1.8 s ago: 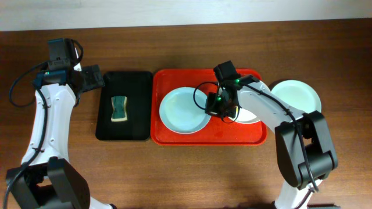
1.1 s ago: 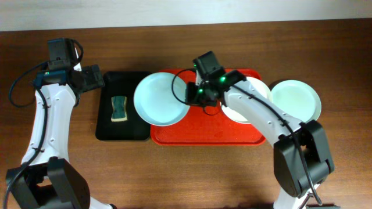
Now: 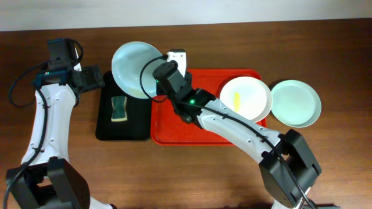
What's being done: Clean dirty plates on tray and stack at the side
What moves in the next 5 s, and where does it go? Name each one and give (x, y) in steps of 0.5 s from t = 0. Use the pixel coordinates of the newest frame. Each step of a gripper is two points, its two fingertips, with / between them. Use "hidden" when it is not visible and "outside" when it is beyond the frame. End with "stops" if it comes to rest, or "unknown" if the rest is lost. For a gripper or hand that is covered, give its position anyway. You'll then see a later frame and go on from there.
light blue plate: (139, 70) (120, 61) (117, 52) (116, 44) (116, 40) (156, 51) (196, 62) (240, 74) (300, 91) (308, 96) (303, 99)
robot's right gripper: (167, 70)/(167, 70) (150, 56)/(150, 56) (140, 45)/(140, 45) (140, 36)/(140, 36) (140, 35)/(140, 35) (152, 52)/(152, 52) (177, 73)/(177, 73) (277, 78)/(277, 78) (335, 107)/(335, 107) (326, 120)/(326, 120) (319, 117)/(330, 128)

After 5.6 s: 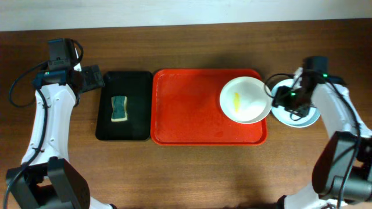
white plate: (246, 100) (246, 100) (246, 100) (247, 99) (218, 103) (202, 102) stops
robot's right gripper: (272, 104)/(288, 110) (271, 104)/(278, 105) (271, 104)/(275, 105) (272, 104)/(272, 104) (249, 105)/(249, 105) (223, 107)/(223, 107) (215, 103)/(235, 108) (213, 104)/(236, 102) (220, 103)/(230, 102) (222, 103)/(231, 103) (223, 103)/(226, 103)

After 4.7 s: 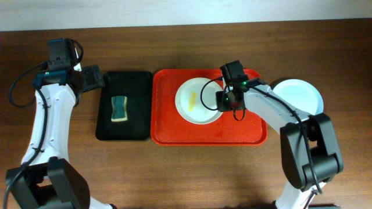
green and yellow sponge: (119, 109) (119, 109) (119, 109) (119, 109) (119, 109) (119, 109) (119, 109) (120, 109) (116, 99) (113, 90) (114, 88)
robot's left gripper: (67, 88)/(96, 79) (67, 88)/(96, 79) (67, 88)/(96, 79) (71, 91)/(100, 82) (104, 101)/(128, 99) (113, 106)/(125, 105) (112, 108)/(123, 107) (116, 110)/(123, 109) (119, 108)/(119, 108) (113, 90)/(113, 90) (113, 89)/(113, 89)

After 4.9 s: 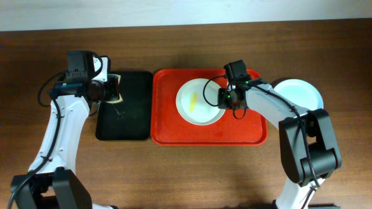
white plate: (201, 102) (197, 107) (195, 111) stops
green and yellow sponge: (114, 88) (115, 89) (120, 92) (125, 92) (127, 92) (133, 93) (159, 97) (178, 101) (184, 106) (185, 104) (182, 103)
robot's left gripper: (113, 90)/(113, 90) (113, 89)/(113, 89) (120, 93)/(120, 93) (128, 93)/(128, 93) (126, 93)/(126, 93) (138, 79)/(138, 79) (177, 95)/(177, 95) (179, 101)/(179, 101) (183, 105)/(183, 105) (199, 111)/(199, 111) (178, 95)/(178, 95)
robot's right gripper: (225, 103)/(225, 103) (219, 109)/(219, 109) (220, 113)/(221, 113) (221, 113)/(221, 113) stops

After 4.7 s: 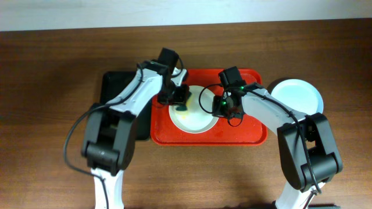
green and yellow sponge: (183, 102) (181, 104) (180, 107) (185, 113) (188, 109) (183, 106) (196, 116) (173, 106) (148, 98) (137, 102) (128, 106)
robot's left gripper: (186, 103)/(186, 103) (183, 100)/(183, 100) (181, 105)/(181, 105) (185, 115)/(185, 115) (190, 108)/(190, 108) (182, 106)/(182, 106) (201, 118)/(201, 118) (177, 95)/(177, 95) (138, 97)/(138, 97) (130, 97)/(130, 97) (129, 107)/(129, 107)

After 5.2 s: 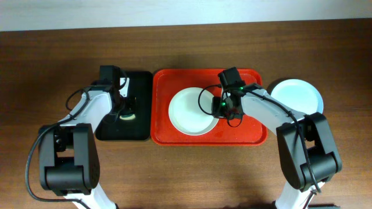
white plate: (194, 111) (194, 111) (193, 111) (192, 111) (192, 110) (191, 110) (185, 102) (163, 84) (155, 79) (139, 81) (137, 74)
robot's left gripper: (127, 109)/(128, 109) (122, 109)/(130, 109) (118, 111)/(134, 110) (100, 86)/(129, 84) (90, 84)/(119, 81) stops
robot's right gripper: (216, 114)/(219, 114) (214, 113)/(221, 114) (217, 114)/(218, 114) (216, 114)/(218, 114) (217, 113)/(218, 113) (215, 114)/(215, 114) (210, 105)/(210, 105) (189, 83)/(189, 83) (181, 79)/(181, 79) (167, 82)/(167, 82) (164, 71)/(165, 71)

